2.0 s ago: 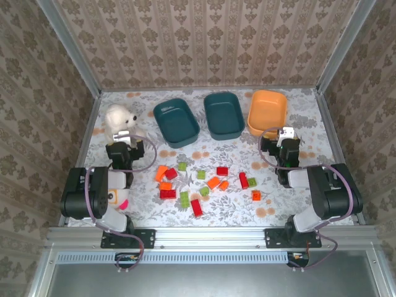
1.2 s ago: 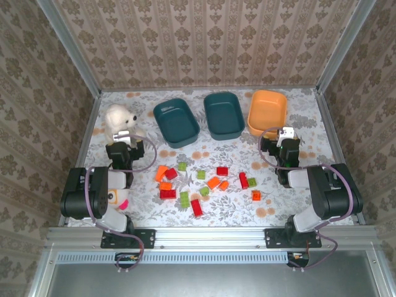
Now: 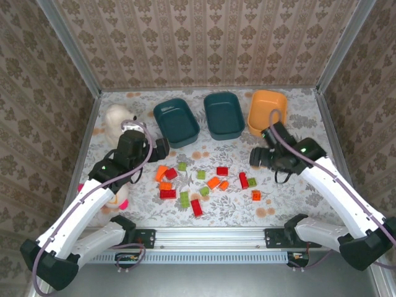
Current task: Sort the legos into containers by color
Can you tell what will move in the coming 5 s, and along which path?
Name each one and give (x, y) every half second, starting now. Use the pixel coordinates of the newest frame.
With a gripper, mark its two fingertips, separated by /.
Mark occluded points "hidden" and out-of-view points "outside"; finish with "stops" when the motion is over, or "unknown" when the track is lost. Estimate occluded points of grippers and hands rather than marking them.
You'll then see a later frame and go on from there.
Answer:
small orange square brick: (256, 196) (256, 196) (256, 196) (256, 196) (259, 168) (262, 129) (262, 118) (264, 121) (264, 122) hidden (264, 122)
robot's left gripper: (139, 146)/(163, 142) (156, 163)/(177, 163) (157, 164)/(178, 164) (158, 164)/(178, 164) (163, 162)/(183, 162) (171, 143)/(191, 141) (170, 132)/(190, 128) (166, 137)/(186, 132) (154, 153)/(173, 148) (149, 194)/(164, 184) (156, 195)/(179, 192)
robot's right gripper: (256, 159)/(279, 163) (251, 195)/(272, 196) (250, 195)/(265, 197) (252, 195)/(260, 196) (253, 168)/(260, 169) (261, 125)/(268, 127) (259, 115)/(265, 117) (259, 121)/(271, 125) (259, 92)/(273, 97) (224, 154)/(239, 154) (221, 159)/(236, 158)

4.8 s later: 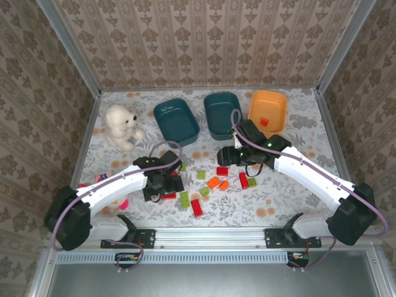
long red brick: (168, 194) (168, 194) (168, 195) (169, 194) (172, 143) (175, 124) (178, 125) stops
green square brick: (252, 183) (252, 183) (252, 183) (252, 183) (252, 183) (252, 183) (252, 183) (252, 183) (252, 183) (251, 182) (232, 143)
robot's left gripper: (154, 195)/(177, 189) (159, 195)/(179, 194) (161, 194)/(178, 194) (162, 195)/(175, 194) (163, 148)/(176, 145) (168, 119)/(179, 116) (170, 127)/(185, 122) (167, 124)/(185, 119) (160, 153)/(179, 150) stops
robot's right gripper: (221, 159)/(236, 158) (222, 160)/(237, 159) (223, 159)/(238, 159) (222, 160)/(237, 159) (219, 150)/(234, 149) (233, 144)/(249, 148) (254, 167)/(268, 178) (252, 169)/(261, 183) (250, 175)/(256, 189) (251, 182)/(253, 186) (235, 124)/(239, 127)

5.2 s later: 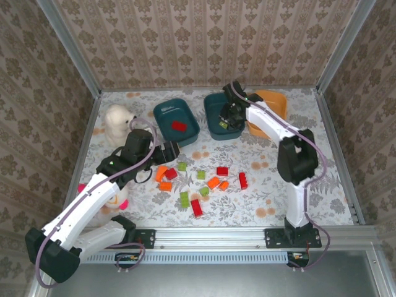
short red brick: (171, 174) (171, 174) (171, 174) (171, 174) (171, 174) (171, 174) (171, 174) (171, 174) (172, 174) (176, 151) (178, 140)
robot's left gripper: (157, 153)/(175, 148) (153, 150)/(172, 144) (148, 156)/(166, 149) (146, 164)/(164, 157) (144, 169)/(162, 163) (148, 173)/(165, 167) (160, 179)/(174, 173) (165, 176)/(178, 169) (166, 176)/(177, 171) (170, 155)/(178, 151) (172, 129)/(180, 127)
robot's right gripper: (224, 120)/(228, 123) (216, 118)/(222, 121) (214, 106)/(226, 112) (212, 97)/(227, 100) (215, 147)/(230, 142) (217, 159)/(232, 154) (219, 160)/(233, 156) (221, 159)/(235, 156) (221, 159)/(236, 155) (223, 157)/(238, 154) (222, 152)/(237, 149)

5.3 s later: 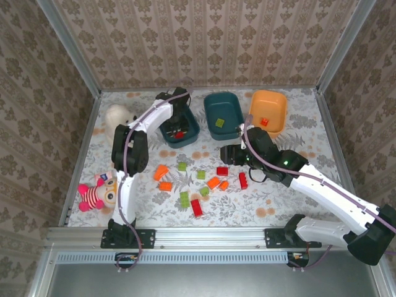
rounded orange brick: (223, 185) (223, 185) (223, 185) (223, 185) hidden (225, 184) hidden (257, 120) (254, 124) hidden (253, 126)
robot's left gripper: (174, 135)/(181, 133) (172, 133)/(185, 130) (155, 124)/(169, 118) (152, 167)/(166, 162) (151, 168)/(165, 163) (151, 167)/(165, 162) (156, 158)/(169, 153) (163, 151)/(176, 146) (165, 154)/(179, 150) (169, 164)/(184, 162) (174, 166)/(188, 167)
robot's right gripper: (223, 150)/(238, 149) (224, 149)/(239, 147) (215, 153)/(230, 151) (222, 183)/(237, 178) (220, 187)/(231, 180) (221, 186)/(227, 182) (240, 134)/(247, 133) (256, 115)/(261, 117) (251, 121)/(260, 124) (250, 105)/(261, 108) (229, 145)/(240, 147)

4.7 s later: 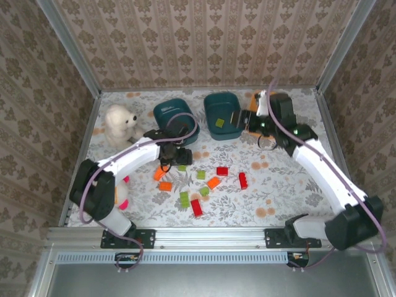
green square brick: (182, 166) (182, 166) (182, 166) hidden hidden (218, 133) stops
long orange brick: (161, 173) (161, 173) (161, 173) (161, 173) hidden hidden (161, 173) (161, 173) (161, 173) (173, 165) (202, 145)
robot's left gripper: (172, 162)/(187, 161) (175, 166)/(188, 167) (179, 163)/(186, 164) (208, 120)/(214, 120) (216, 128)/(222, 130) (213, 128)/(226, 130) (195, 104)/(210, 103) (143, 148)/(158, 143) (107, 179)/(122, 170) (103, 186)/(118, 176) (104, 187)/(119, 178)
robot's right gripper: (234, 117)/(246, 120) (231, 145)/(242, 146) (231, 148)/(242, 150) (237, 147)/(248, 150) (247, 151)/(259, 154) (246, 151)/(258, 155) (253, 130)/(268, 132) (209, 147)/(224, 143) (157, 165)/(172, 165) (154, 173)/(167, 177) (161, 172)/(164, 173)

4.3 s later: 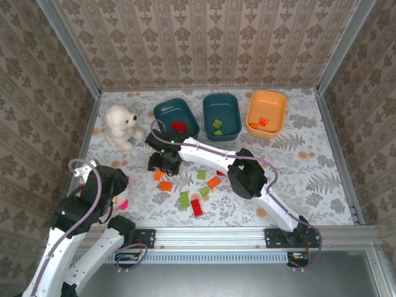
long orange brick: (161, 173) (191, 153) (220, 133) (250, 114) (260, 110) stops
robot's left gripper: (104, 184)/(119, 174) (103, 187)/(118, 178) (116, 180)/(131, 172) (162, 158)/(177, 155) (179, 147)/(193, 144) (178, 143)/(193, 141) (186, 154)/(202, 154) (183, 195)/(200, 195) (191, 213)/(207, 209) (196, 210)/(203, 208) (188, 158)/(195, 155)
robot's right gripper: (154, 170)/(168, 173) (158, 174)/(167, 177) (170, 160)/(173, 160) (253, 115)/(256, 116) (259, 111)/(262, 112) (255, 110)/(262, 114) (254, 91)/(264, 96) (233, 148)/(246, 148) (234, 155)/(246, 154) (234, 155)/(247, 154) (234, 138)/(248, 137)

